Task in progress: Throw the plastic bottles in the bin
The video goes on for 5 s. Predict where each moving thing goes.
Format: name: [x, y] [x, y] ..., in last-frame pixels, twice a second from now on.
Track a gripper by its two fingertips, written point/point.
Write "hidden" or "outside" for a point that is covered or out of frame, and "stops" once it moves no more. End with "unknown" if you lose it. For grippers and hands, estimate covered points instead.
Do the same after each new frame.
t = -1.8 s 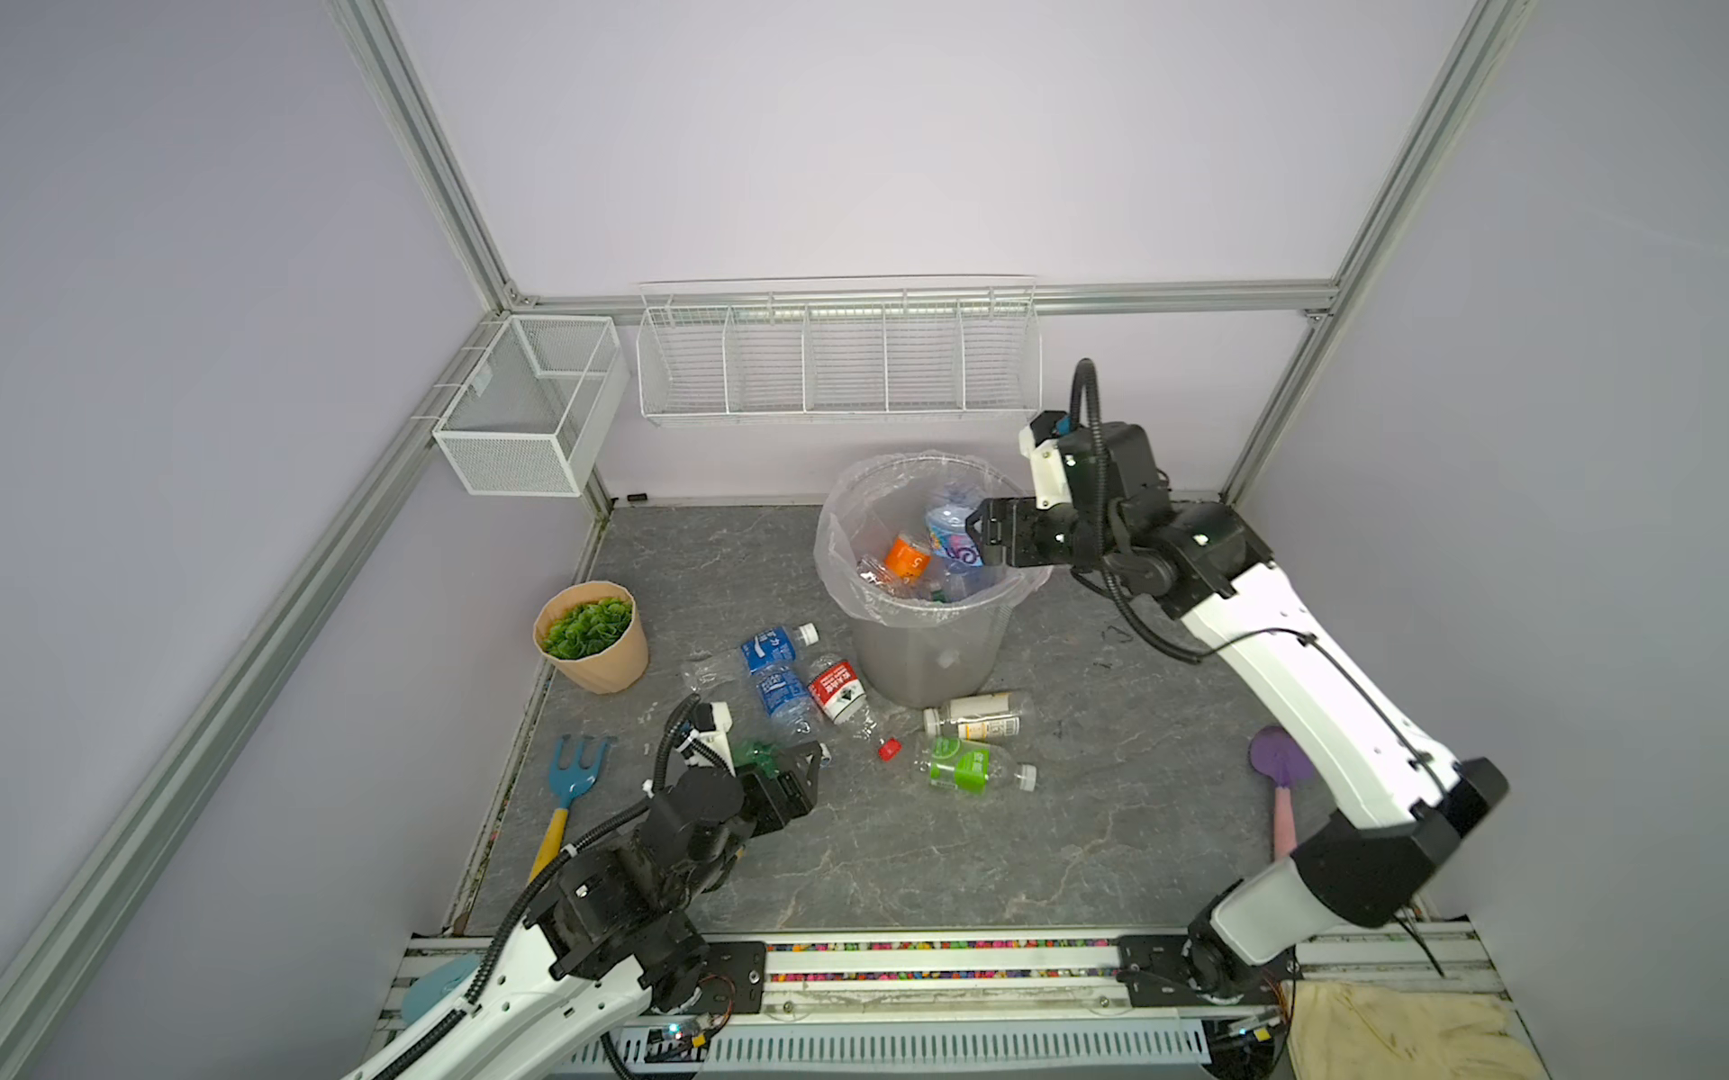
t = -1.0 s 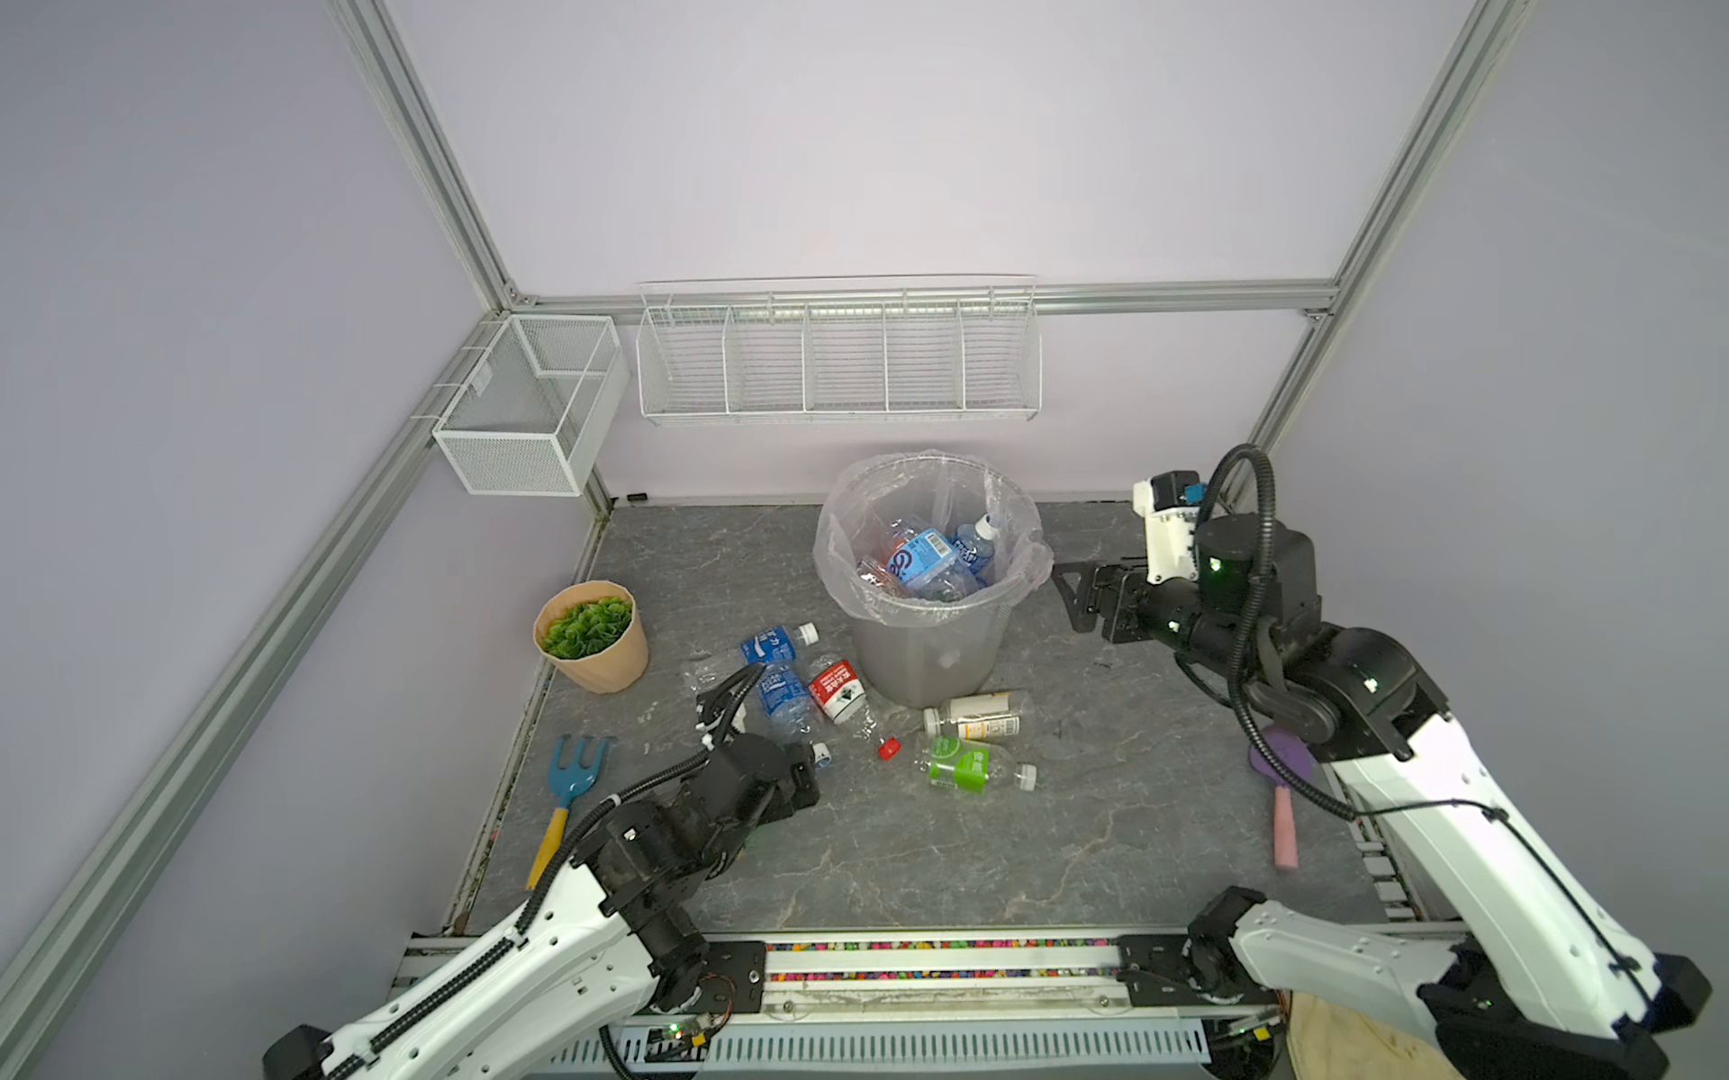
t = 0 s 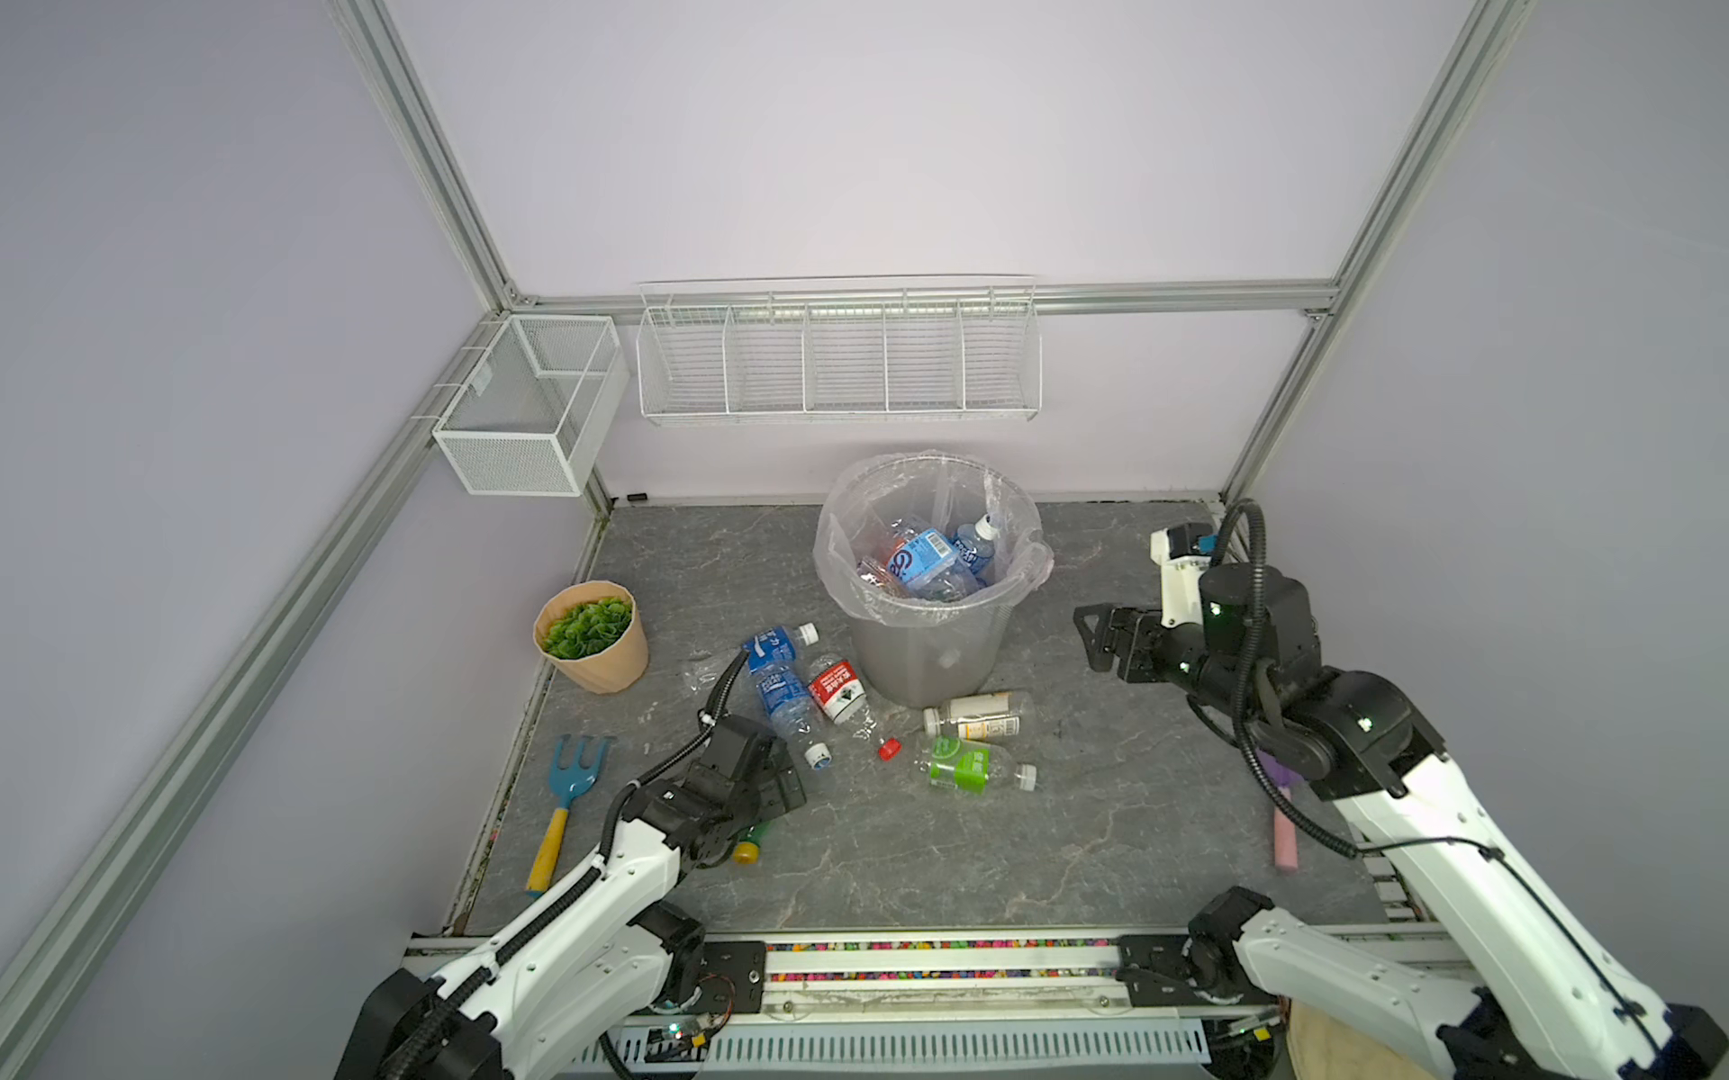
green bottle with yellow cap: [754, 796] [765, 802] [759, 771] [740, 714] [721, 658] [695, 564] [762, 483] [915, 536] [950, 531] stops
left gripper: [759, 780]/[797, 802] [755, 802]/[793, 798] [740, 774]/[780, 759] [717, 715]/[760, 697] [695, 656]/[740, 635] [673, 568]/[719, 535] [738, 488]/[789, 455] [906, 458]/[920, 500] [895, 498]/[888, 565] [822, 594]/[817, 654] [797, 674]/[788, 730]
right gripper: [1075, 613]/[1094, 667] [1085, 617]/[1104, 671] [1086, 638]/[1105, 690] [1082, 672]/[1101, 720] [1078, 706]/[1097, 749] [1078, 734]/[1094, 777] [1083, 742]/[1099, 787] [1094, 745]/[1113, 793] [1089, 747]/[1111, 794] [1066, 752]/[1090, 789] [1013, 755]/[1036, 792]

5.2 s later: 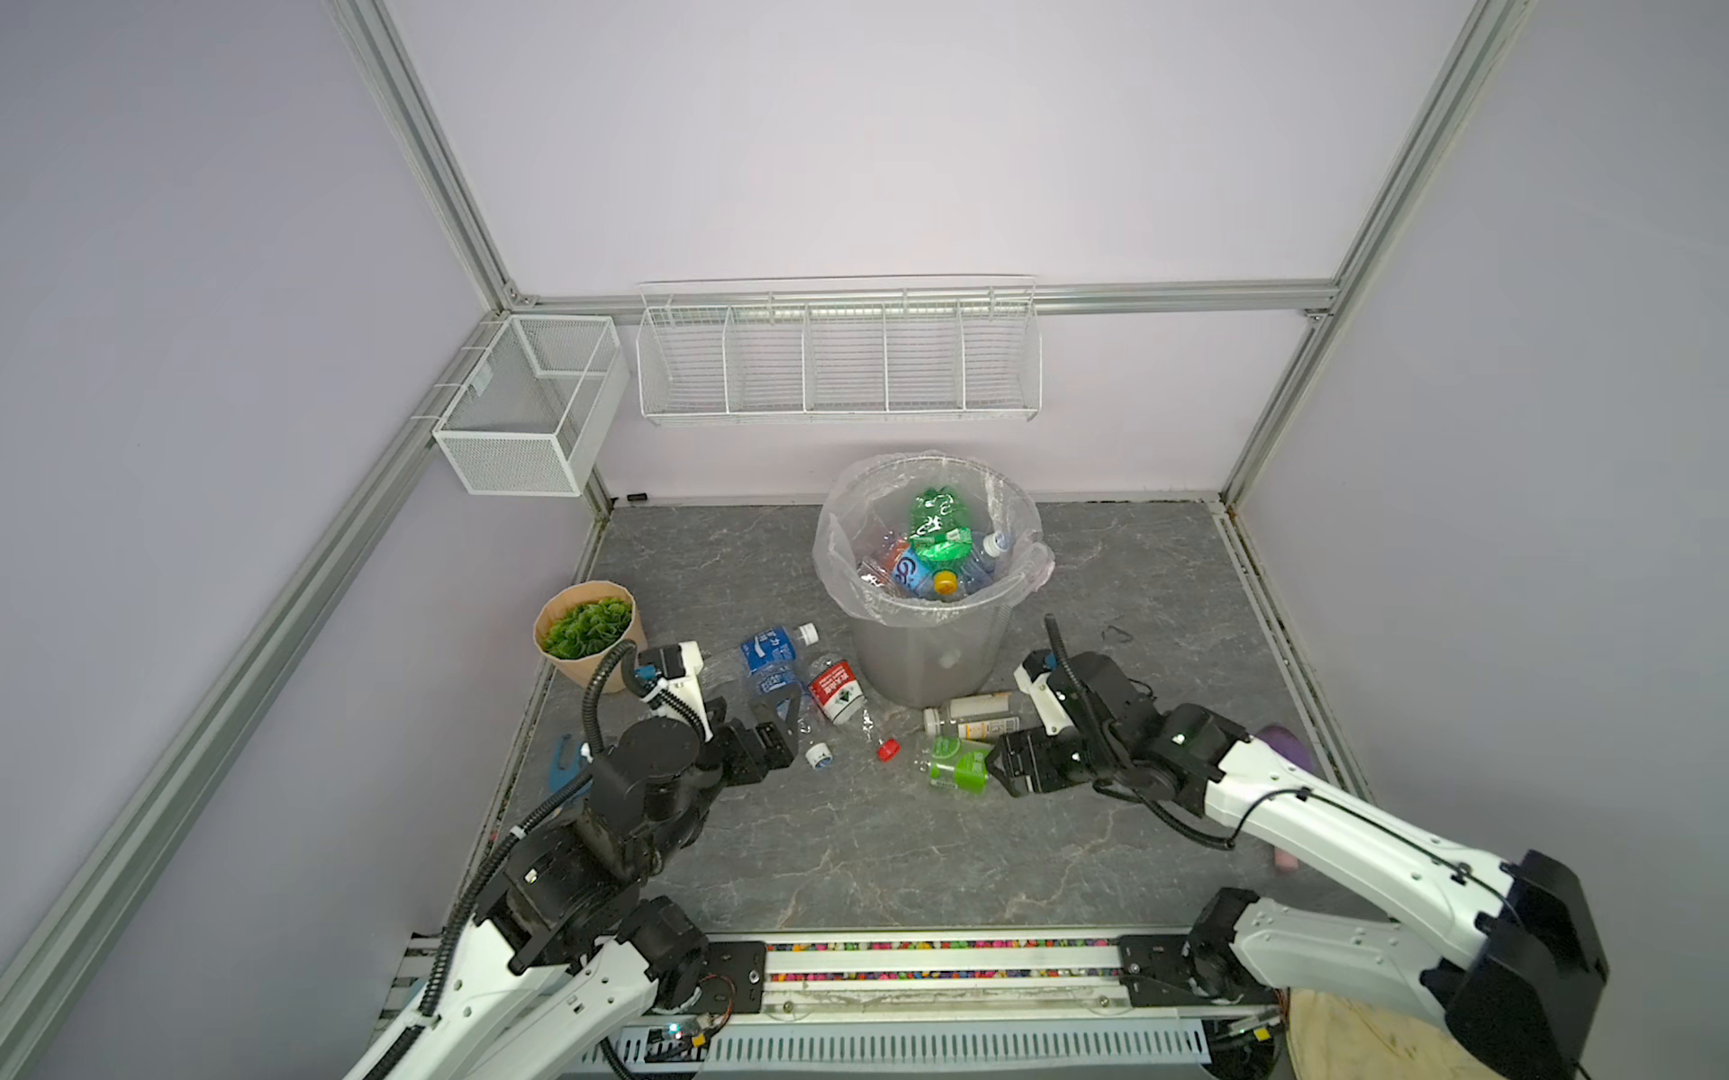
clear bottle with lime label: [973, 767] [973, 767] [967, 779] [957, 791] [940, 805] [920, 791] [954, 757] [1065, 724] [1169, 722] [1208, 672] [1194, 610]
left gripper: [792, 705]/[781, 759] [781, 724]/[767, 791] [781, 735]/[766, 801] [780, 743]/[765, 809] [778, 745]/[765, 813] [779, 745]/[765, 813] [786, 744]/[769, 811] [795, 737]/[779, 802] [806, 729]/[792, 791] stops
right gripper: [989, 756]/[1010, 794] [946, 769]/[970, 802] [922, 788]/[950, 822] [902, 804]/[931, 837] [886, 815]/[916, 842] [874, 793]/[918, 814] [917, 758]/[965, 752] [1027, 723]/[1086, 718] [1131, 711]/[1196, 716] [1168, 659]/[1235, 672] [1152, 598]/[1219, 616]

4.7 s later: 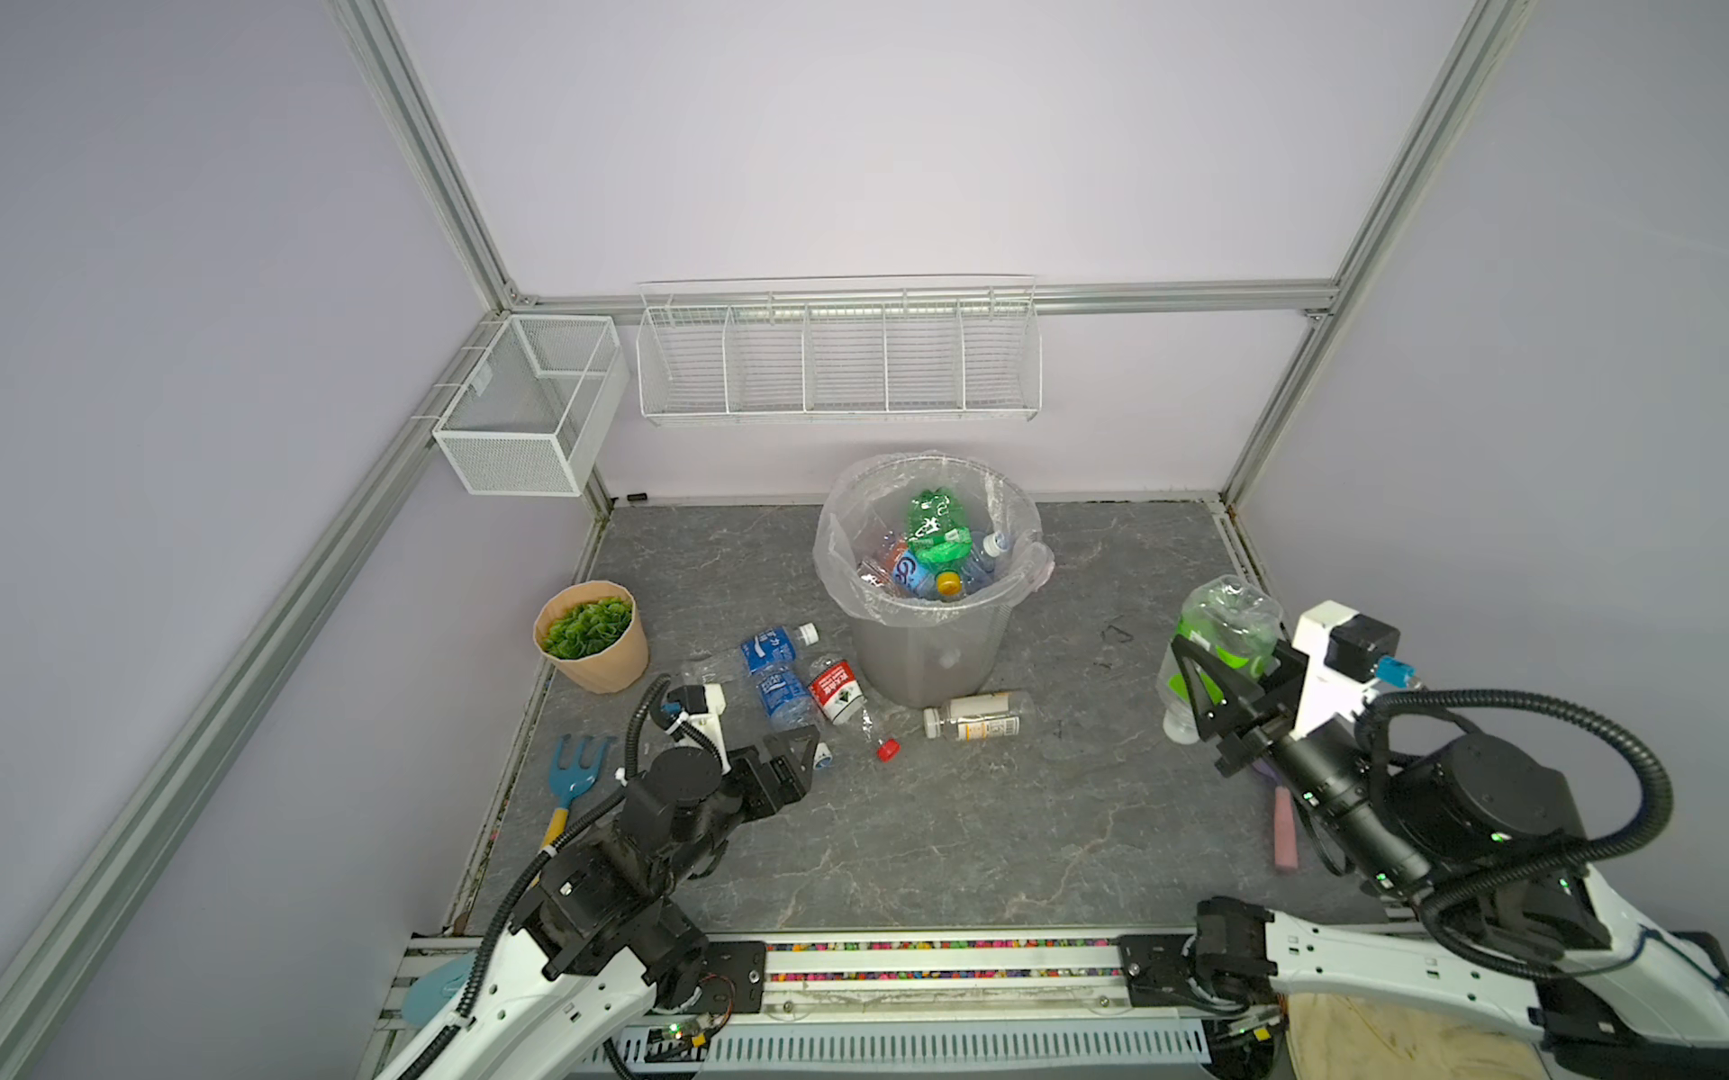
clear bottle with lime label: [1216, 653] [1183, 589] [1140, 552] [1095, 535] [1055, 528] [1018, 529] [990, 515] [972, 550] [971, 562] stops
right gripper: [1175, 640]/[1243, 656] [1140, 577]/[1208, 595] [1095, 537]/[1163, 558] [1054, 520]/[1117, 540] [1018, 515]/[1076, 531] [983, 516]/[1039, 527] [957, 494]/[1009, 509] [931, 494]/[959, 529] [958, 518]/[983, 565] [1005, 551]/[1033, 607] [1031, 592]/[1060, 649]

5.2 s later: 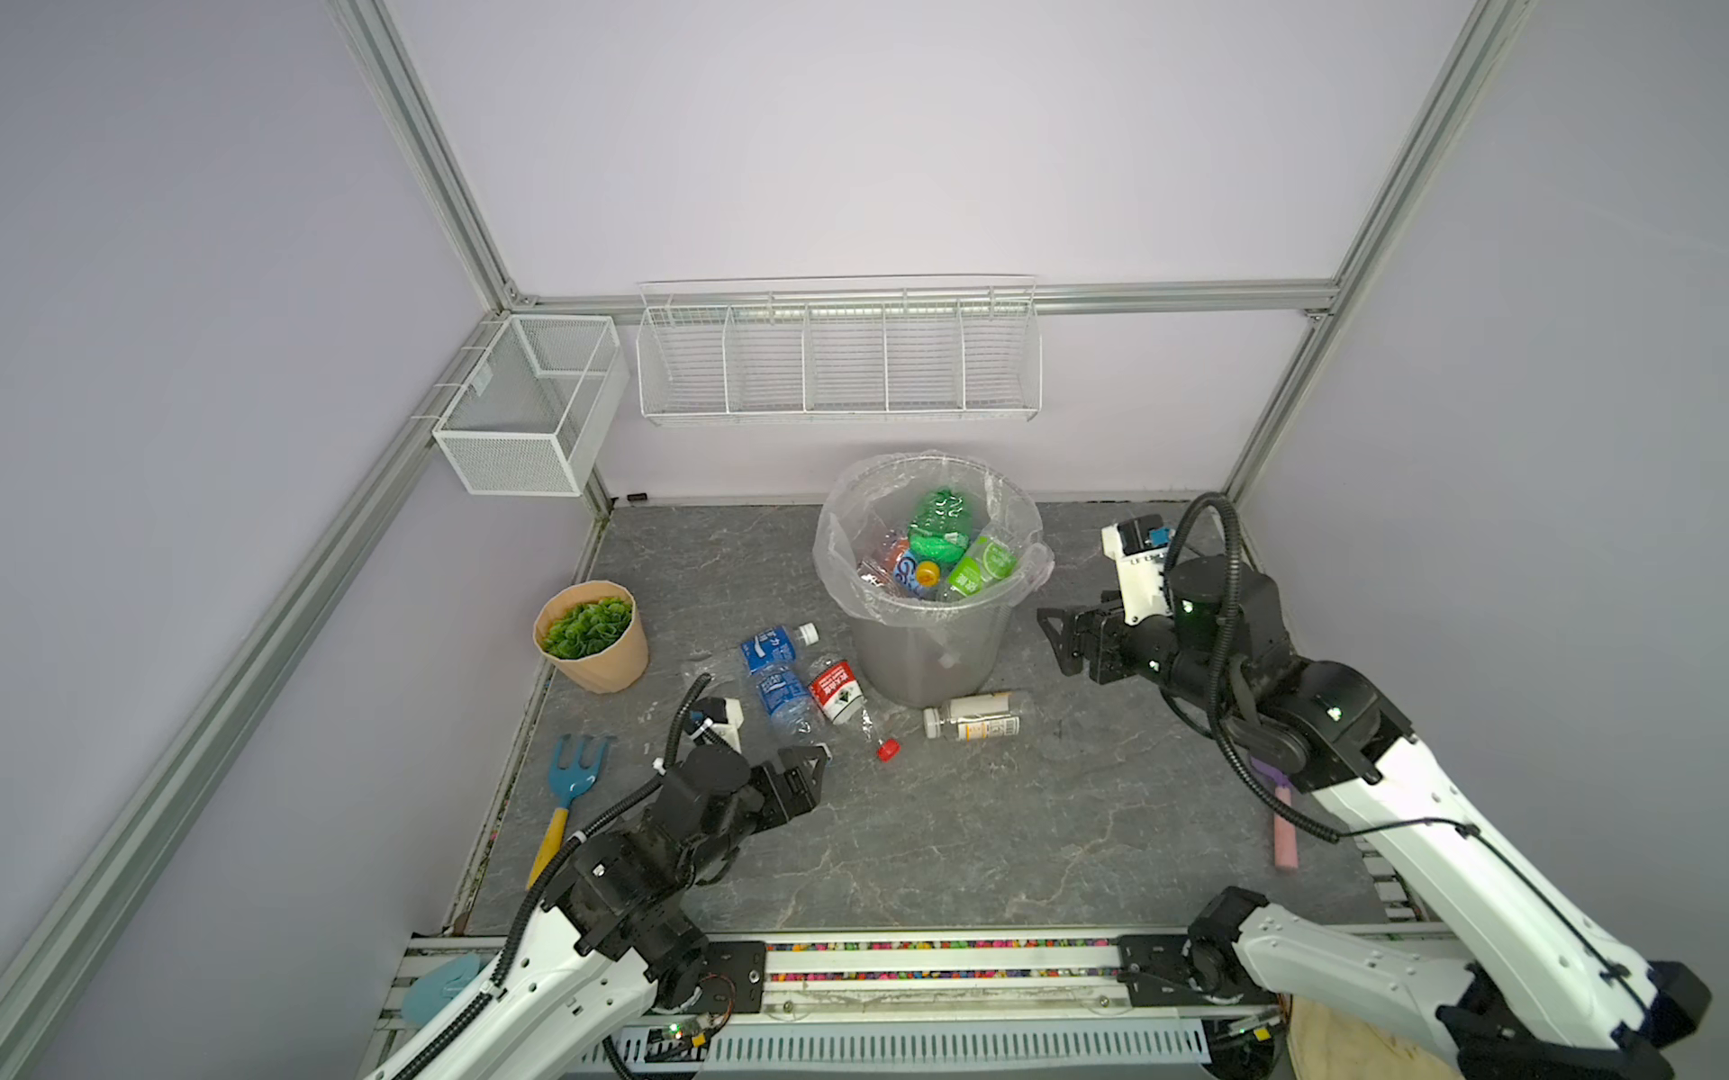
clear bottle with blue label: [792, 707] [792, 707] [792, 707] [792, 707] [792, 707] [792, 707] [786, 707] [778, 694] [759, 645] [741, 613] [723, 580]
left gripper: [824, 748]/[811, 802] [827, 734]/[819, 786] [813, 711]/[822, 755] [790, 690]/[819, 723] [778, 695]/[817, 709] [770, 705]/[813, 699] [770, 707]/[808, 699] [759, 699]/[802, 688] [740, 656]/[783, 643] [722, 628]/[770, 611] [704, 600]/[756, 580]
right gripper: [1037, 613]/[1064, 670] [1048, 659]/[1070, 713] [1060, 675]/[1084, 730] [1072, 688]/[1093, 744] [1078, 699]/[1101, 756] [1086, 707]/[1108, 764] [1091, 713]/[1113, 769] stops

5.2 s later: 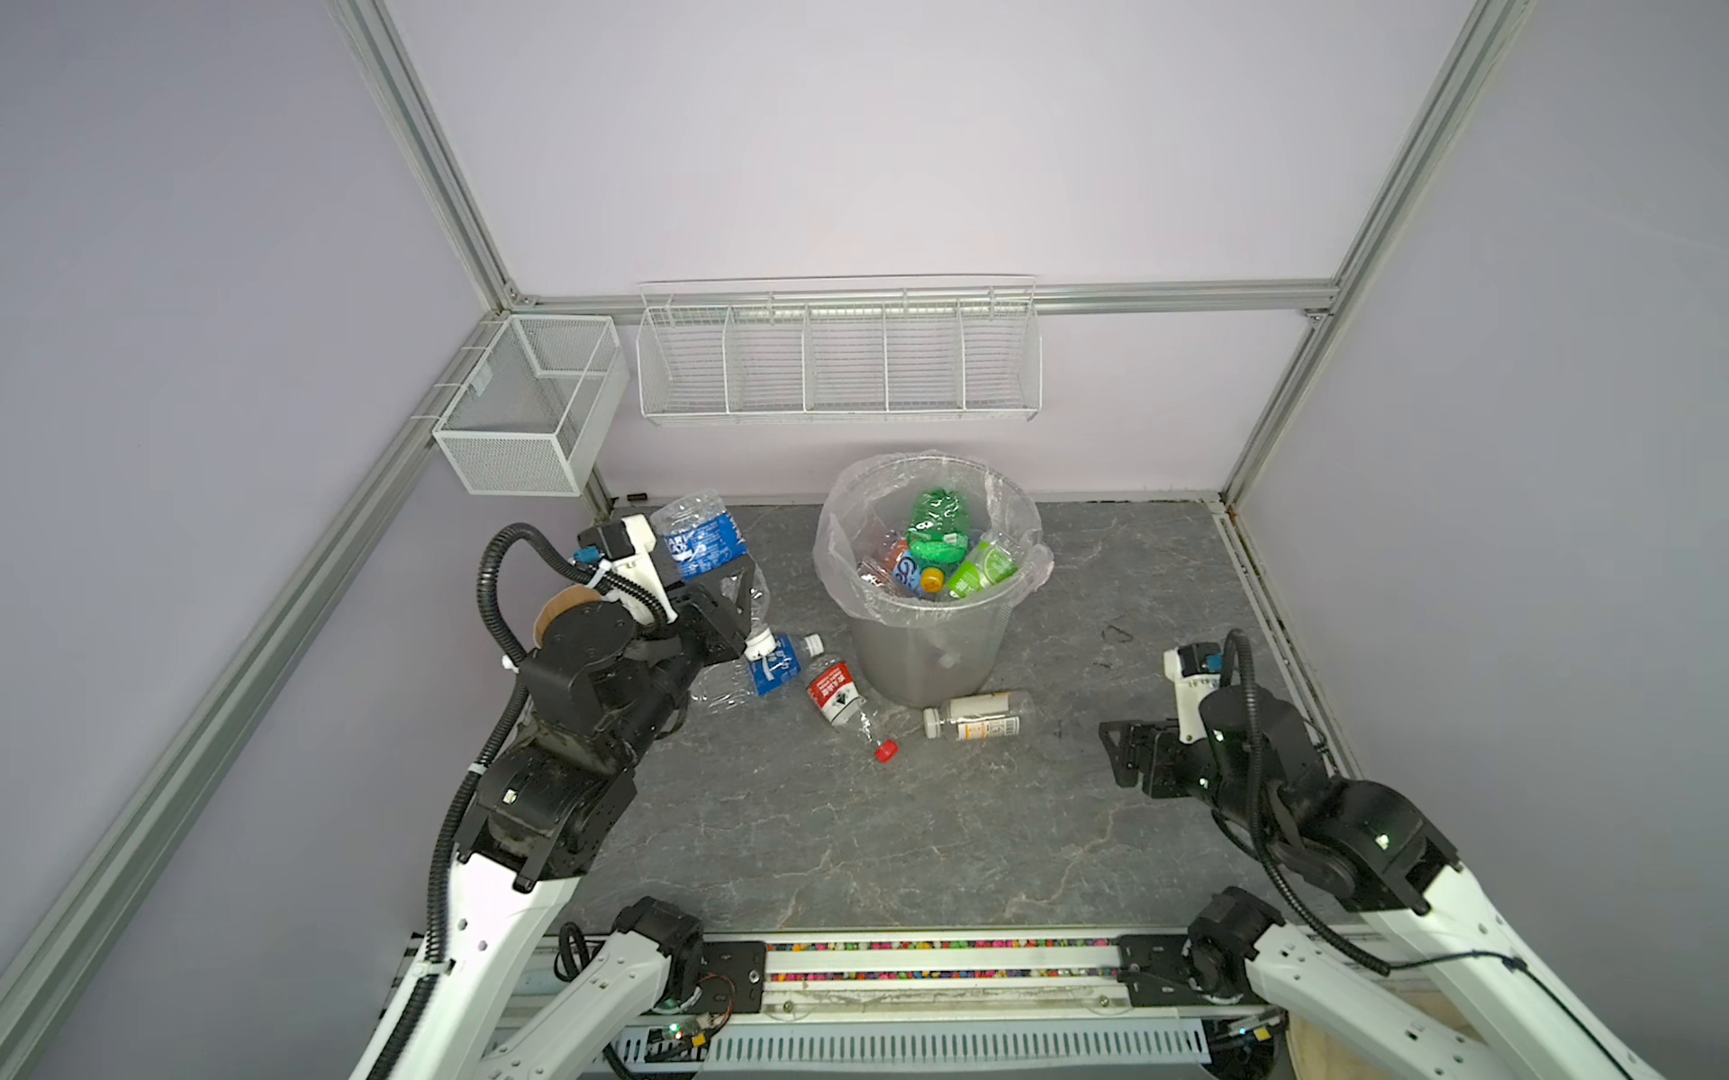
clear bottle with blue label: [716, 567] [708, 536] [716, 519] [753, 517] [805, 535] [857, 552] [878, 559] stops
left gripper: [697, 589]/[751, 567] [692, 564]/[751, 537] [699, 548]/[761, 517] [726, 545]/[778, 526] [756, 563]/[786, 580] [787, 581]/[794, 634] [803, 609]/[800, 672] [808, 643]/[806, 699] [809, 672]/[809, 726] [806, 699]/[811, 752] [804, 714]/[808, 766]
right gripper: [1099, 724]/[1118, 783] [1105, 725]/[1125, 786] [1109, 726]/[1128, 787] [1113, 728]/[1132, 790] [1118, 732]/[1137, 794] [1124, 736]/[1143, 798] [1118, 736]/[1138, 797] [1105, 735]/[1126, 793] [1083, 730]/[1100, 780] [1056, 712]/[1065, 753] [1034, 700]/[1052, 740]

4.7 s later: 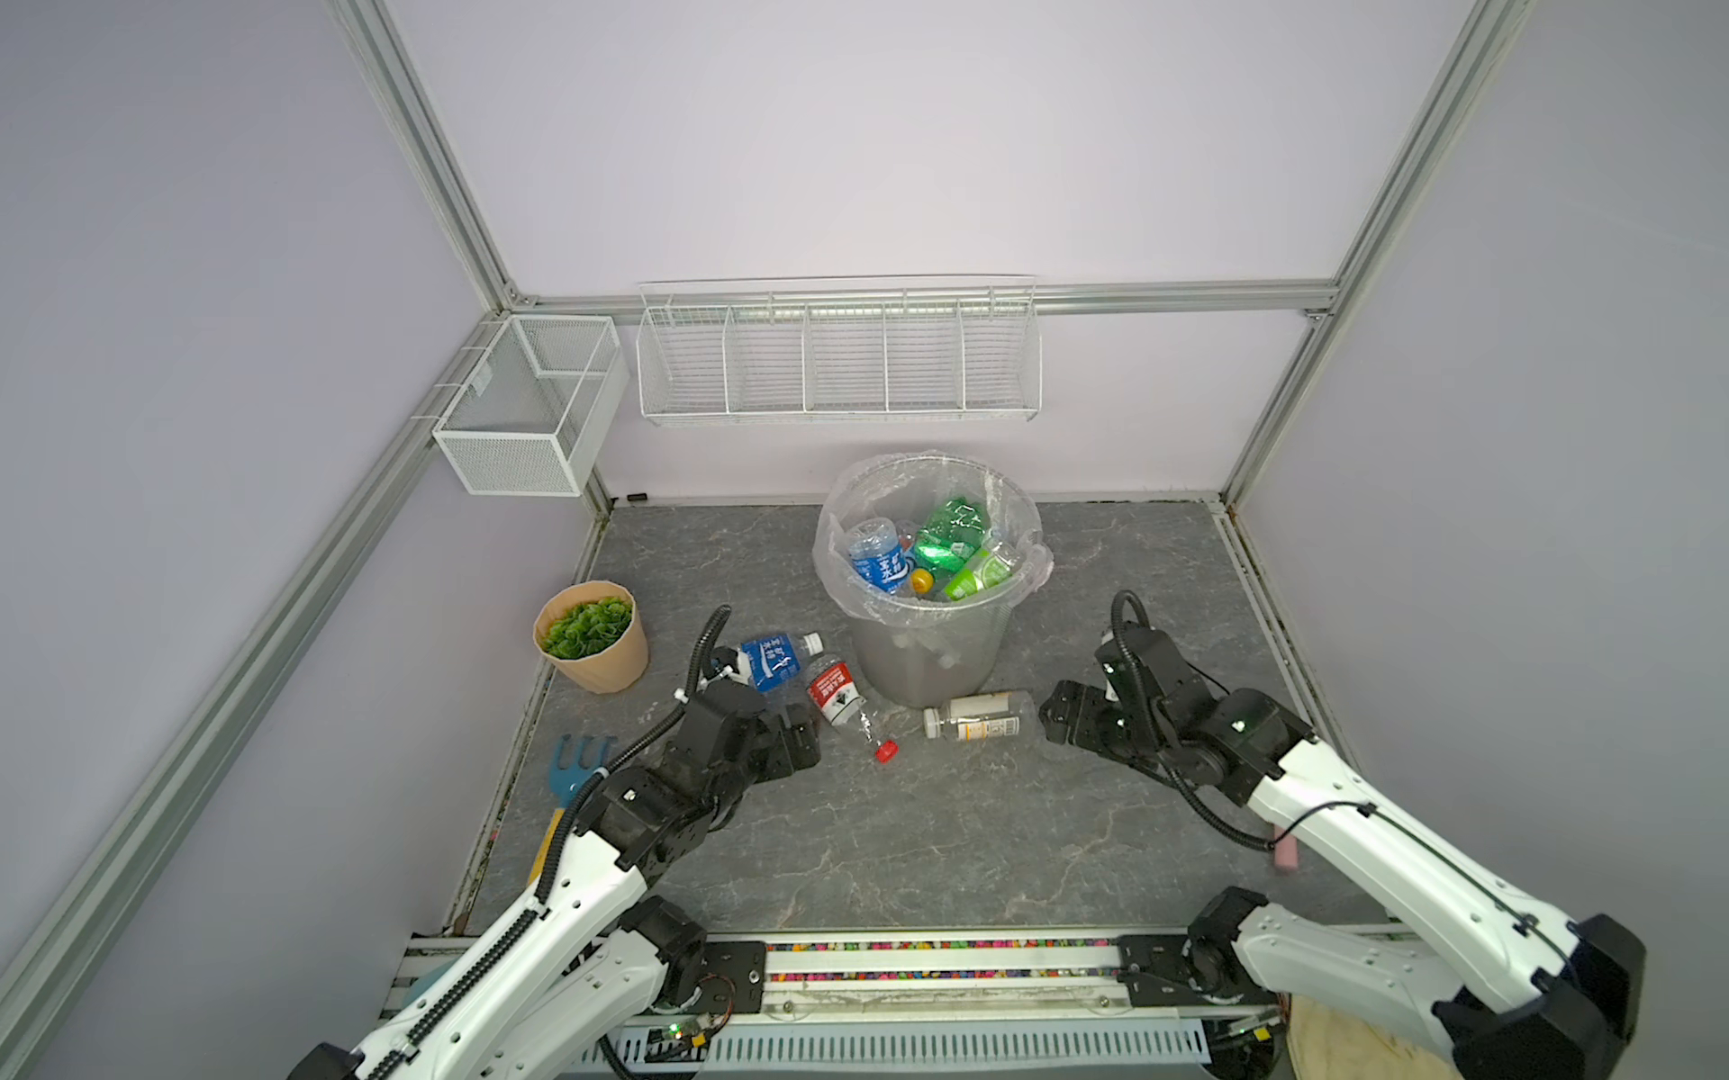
clear bottle with cream label: [981, 715] [981, 715] [981, 715] [981, 715] [981, 716] [981, 720] [984, 729] [992, 738] [1017, 720] [1097, 677] [1194, 646]
left gripper: [805, 710]/[811, 761] [803, 717]/[807, 770] [801, 723]/[803, 777] stops
right gripper: [1046, 702]/[1051, 740] [1027, 699]/[1053, 740] [1013, 695]/[1051, 743] [1007, 690]/[1045, 752] [1003, 686]/[1038, 758] [1004, 690]/[1028, 755] [1007, 697]/[1026, 754] [1015, 703]/[1034, 754] [1044, 685]/[1065, 738] [1113, 643]/[1141, 694] [1210, 620]/[1228, 678]

